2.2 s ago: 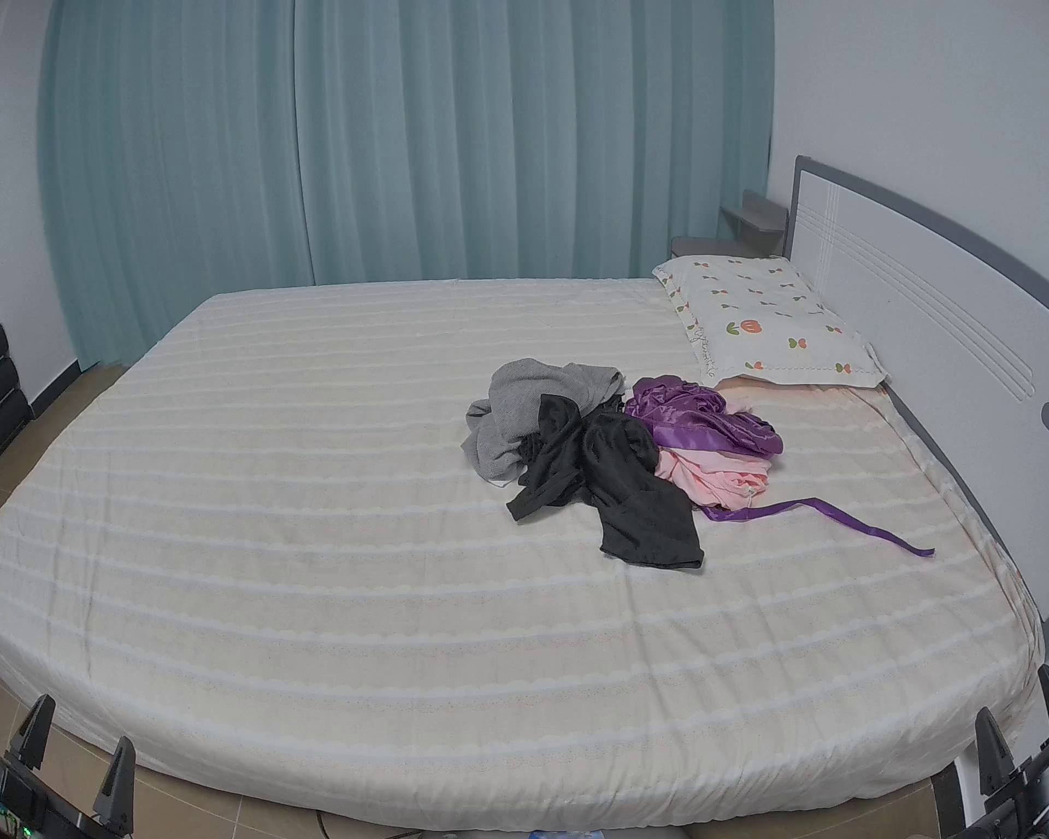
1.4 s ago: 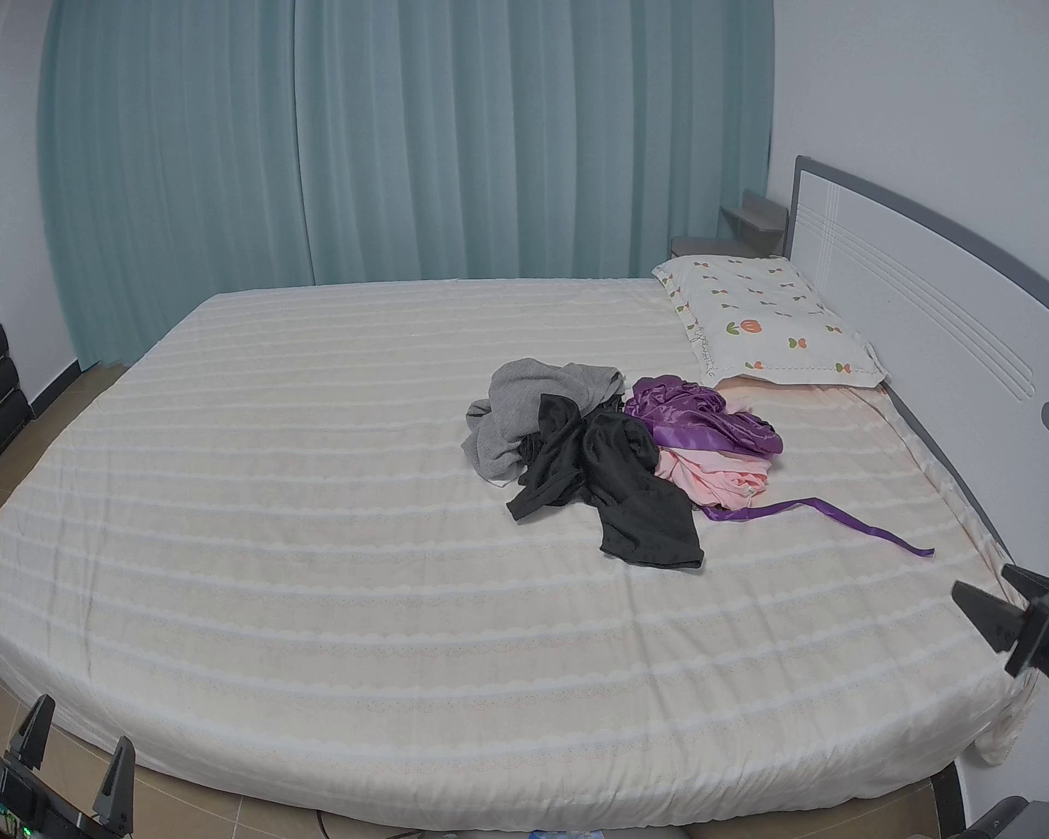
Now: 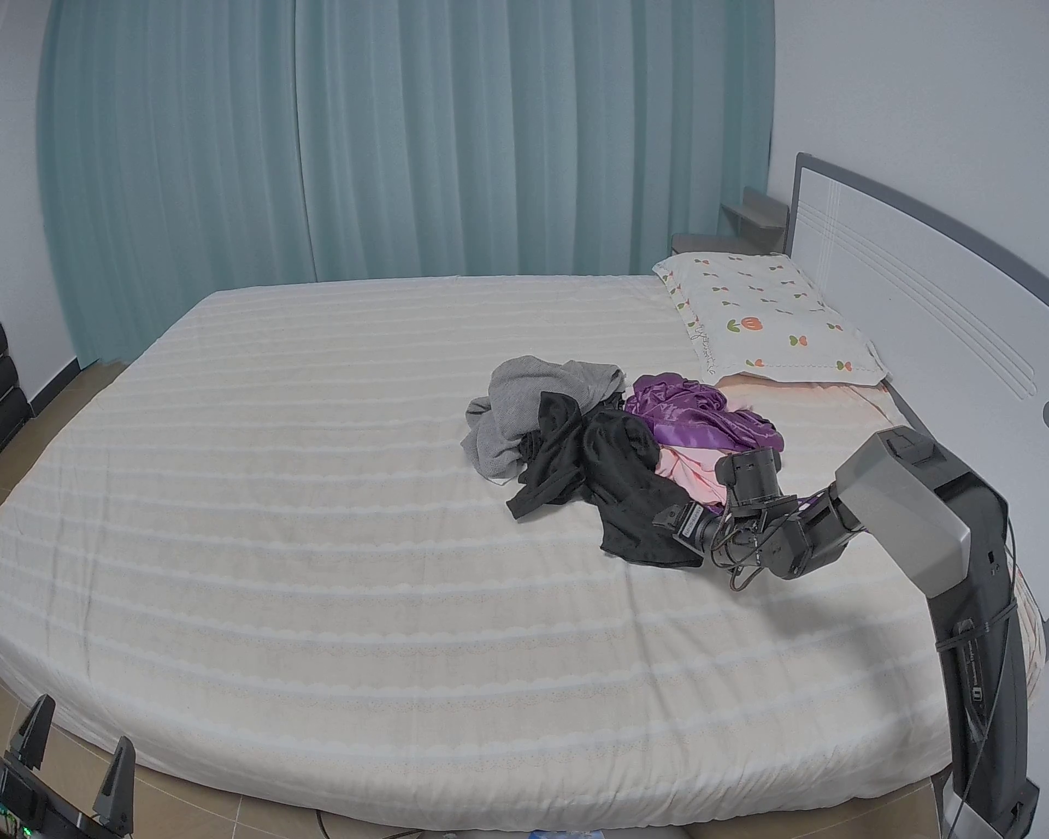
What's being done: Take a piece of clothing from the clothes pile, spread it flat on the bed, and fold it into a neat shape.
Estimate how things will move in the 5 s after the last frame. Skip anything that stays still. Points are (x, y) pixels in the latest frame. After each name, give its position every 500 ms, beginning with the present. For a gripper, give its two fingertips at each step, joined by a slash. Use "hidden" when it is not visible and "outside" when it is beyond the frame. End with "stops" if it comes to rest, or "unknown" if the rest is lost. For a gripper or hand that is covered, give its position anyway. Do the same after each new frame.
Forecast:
black T-shirt: (611, 478) (611, 481) (611, 483) (611, 485) (641, 491) (671, 496) (686, 495) stops
robot's left gripper: (53, 700)/(127, 741) (53, 700)/(127, 741) (53, 700)/(127, 741) (53, 700)/(127, 741) (53, 700)/(127, 741) (53, 699)/(128, 741) (29, 629)/(87, 669) (129, 618)/(197, 651) (268, 614)/(344, 641) (392, 606)/(471, 633) (456, 589)/(528, 616)
robot's right gripper: (660, 522)/(709, 555) (660, 528)/(678, 542) (668, 542)/(670, 545) (689, 533)/(692, 536) (728, 407)/(730, 412) (762, 336)/(763, 340) (762, 342)/(763, 347) (777, 334)/(778, 339) (780, 333)/(781, 338) (775, 330)/(776, 335) (774, 315)/(775, 320)

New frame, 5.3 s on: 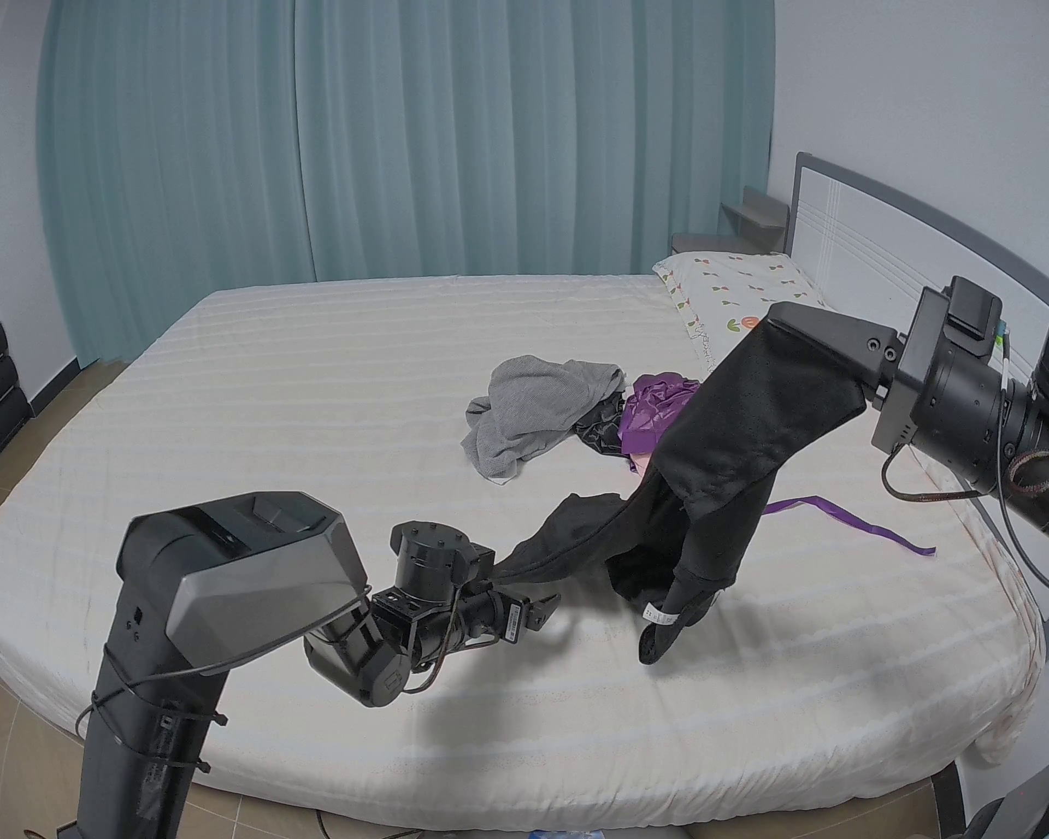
black T-shirt: (688, 487) (679, 512) (649, 481) (616, 504) (591, 576) (582, 581) (581, 571) (585, 565) (593, 562) (613, 572) (626, 579)
robot's left gripper: (484, 572)/(552, 597) (512, 577)/(516, 578) (429, 433)/(433, 432) (382, 407)/(386, 404) (425, 549)/(429, 546) (422, 583)/(426, 581) (415, 568)/(419, 566) (409, 555)/(413, 553) stops
robot's right gripper: (776, 313)/(777, 318) (777, 328)/(778, 332) (767, 275)/(769, 279) (767, 378)/(769, 381) (708, 506)/(710, 509) (710, 519)/(713, 523) (718, 517)/(720, 520) (721, 517)/(724, 520) (720, 521)/(723, 524) (728, 513)/(731, 517) (738, 507)/(740, 511)

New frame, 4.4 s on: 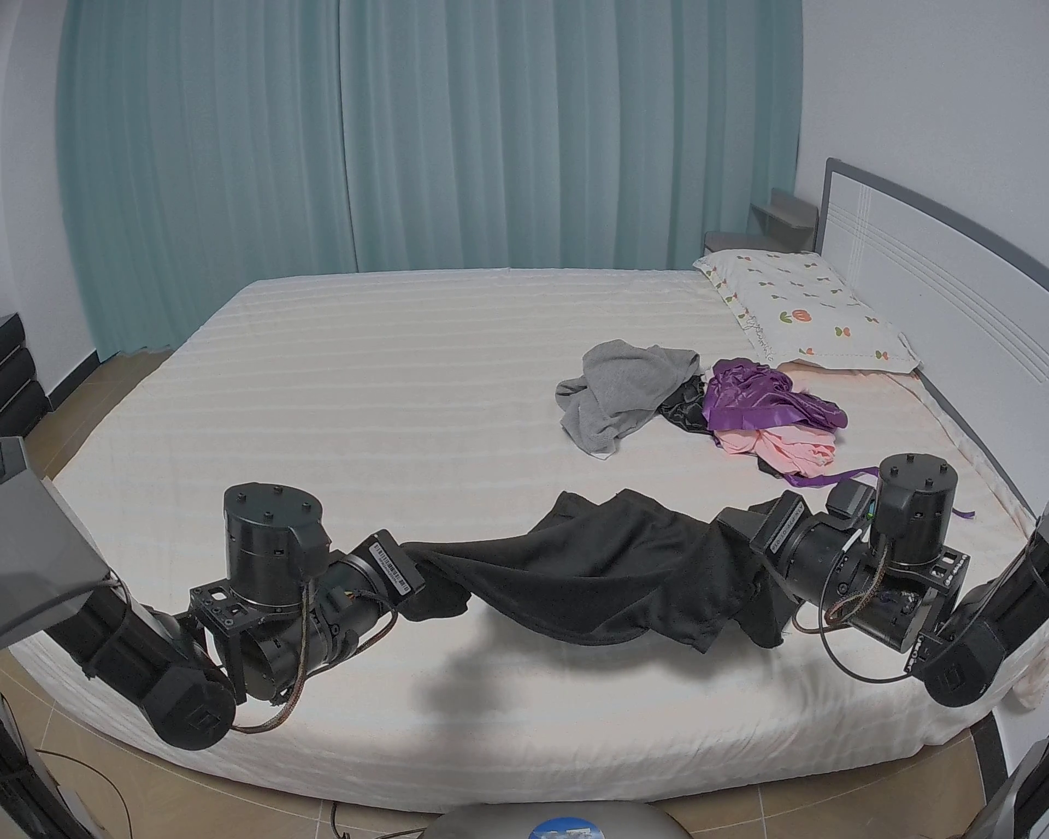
black T-shirt: (610, 570) (624, 578) (631, 583) (632, 597) (627, 596) (631, 581) (623, 542) (610, 521) (605, 580) (598, 611) (591, 614)
robot's left gripper: (411, 558)/(415, 555) (411, 560)/(415, 557) (411, 563)/(414, 560) (401, 576)/(405, 573) (394, 599)/(398, 597) (354, 576)/(358, 574) (292, 425)/(296, 421) (344, 370)/(348, 366) (403, 417)/(406, 414) (430, 459)/(433, 457) (402, 484)/(454, 446)
robot's right gripper: (725, 516)/(728, 519) (738, 508)/(741, 511) (736, 502)/(738, 505) (736, 510)/(739, 513) (758, 531)/(760, 535) (849, 481)/(850, 484) (964, 270)/(964, 275) (847, 253)/(849, 257) (771, 332)/(774, 334) (740, 414)/(745, 418) (709, 434)/(753, 467)

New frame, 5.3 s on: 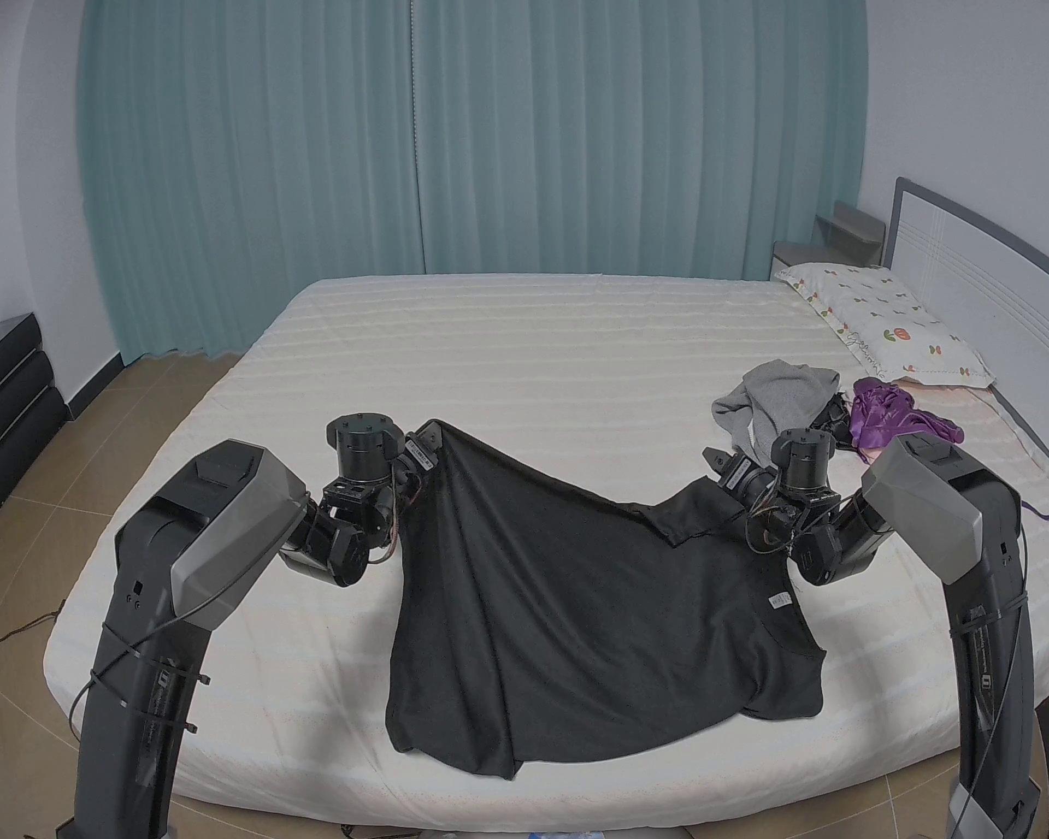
black T-shirt: (587, 616) (588, 624) (588, 625) (588, 626) (588, 624) (588, 622) (588, 621) (588, 621) (586, 613) (582, 599) (572, 588)
robot's left gripper: (379, 469)/(428, 429) (386, 526)/(438, 490) (369, 558)/(421, 516) (356, 566)/(387, 504) (350, 588)/(380, 526) (350, 593)/(381, 531) (348, 594)/(379, 532) (347, 598)/(379, 537) (352, 619)/(386, 558) (362, 656)/(402, 599) (371, 667)/(413, 611)
robot's right gripper: (708, 455)/(751, 489) (697, 490)/(740, 527) (690, 500)/(734, 538) (680, 506)/(724, 543) (664, 494)/(707, 531) (659, 419)/(694, 460) (662, 440)/(707, 467) (673, 487)/(719, 519) (704, 539)/(752, 577) (727, 585)/(772, 622) (729, 592)/(774, 631)

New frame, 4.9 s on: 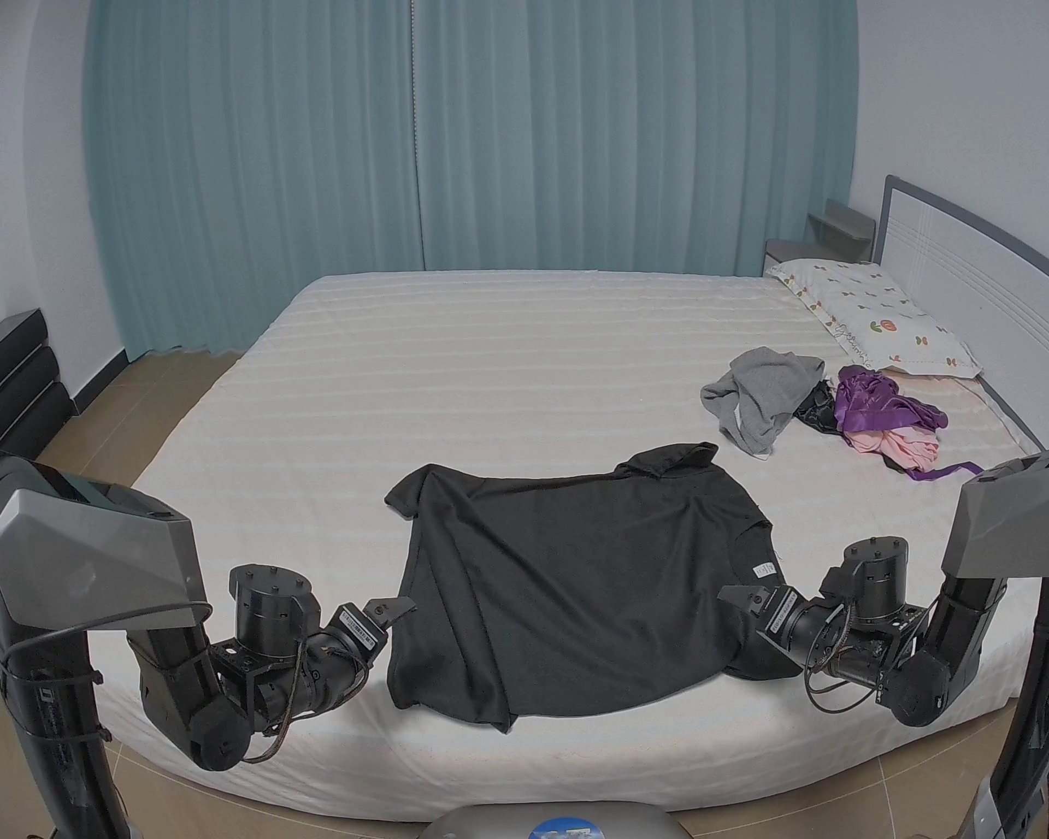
black T-shirt: (579, 588) (544, 588) (544, 593) (544, 593) (542, 593) (539, 589) (537, 577) (534, 567) stops
robot's left gripper: (370, 663)/(412, 607) (353, 694)/(399, 642) (356, 724)/(409, 679) (350, 707)/(379, 689) (320, 674)/(323, 672) (291, 664)/(295, 662) (280, 641)/(283, 638) (281, 617)/(283, 613) (284, 618)/(287, 615) stops
robot's right gripper: (727, 592)/(773, 630) (731, 592)/(776, 632) (732, 593)/(776, 633) (734, 612)/(779, 649) (728, 637)/(776, 668) (728, 658)/(743, 667) (734, 599)/(737, 601) (711, 525)/(714, 527) (690, 494)/(693, 497) (673, 494)/(715, 531) (685, 565)/(732, 601)

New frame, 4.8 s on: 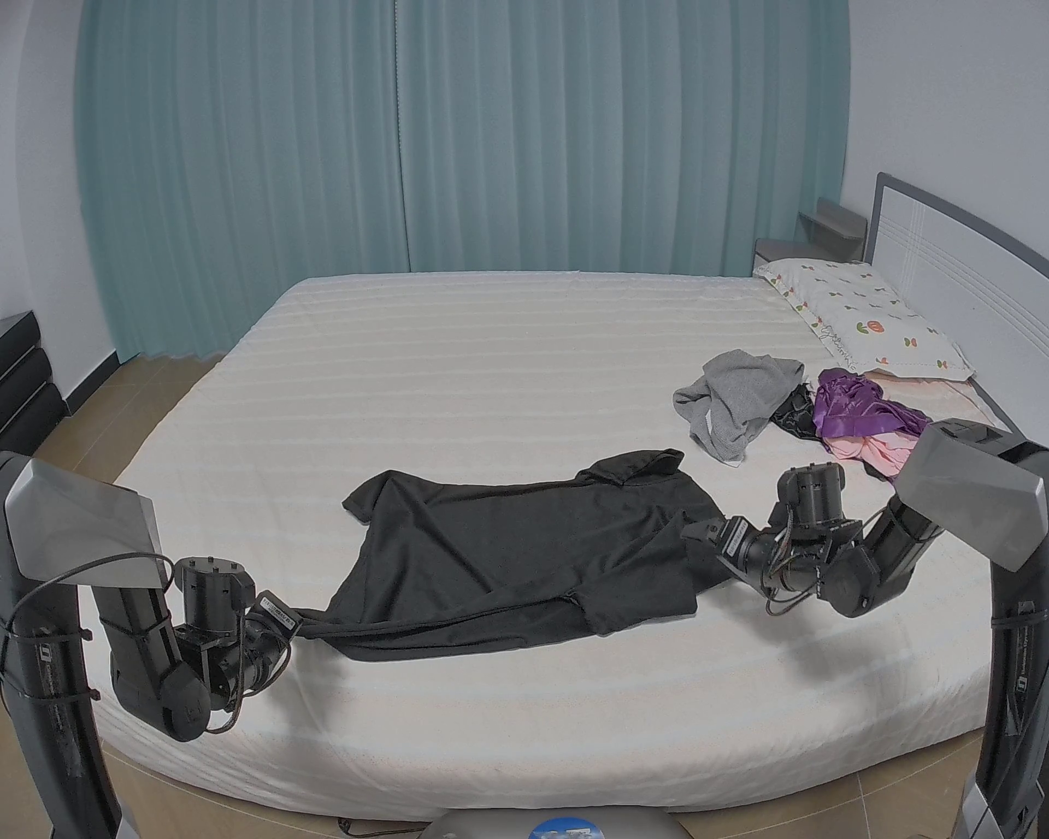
black T-shirt: (531, 560) (531, 560) (531, 560) (531, 560) (531, 560) (531, 560) (535, 564) (543, 585) (546, 618) (546, 630) (546, 631)
robot's left gripper: (287, 624)/(289, 621) (286, 628)/(288, 625) (286, 628)/(288, 625) (284, 628)/(286, 624) (281, 626)/(283, 622) (281, 625)/(283, 621) (280, 629)/(282, 626) (274, 652)/(277, 649) (278, 704)/(282, 703) (287, 715)/(291, 714) (287, 716)/(291, 715)
robot's right gripper: (685, 534)/(730, 571) (665, 593)/(715, 624) (660, 598)/(690, 615) (697, 608)/(700, 609) (676, 584)/(719, 607) (653, 590)/(686, 606) (692, 607)/(695, 609) (763, 655)/(766, 657) (804, 750)/(807, 750) (753, 718)/(811, 725) (721, 683)/(780, 692)

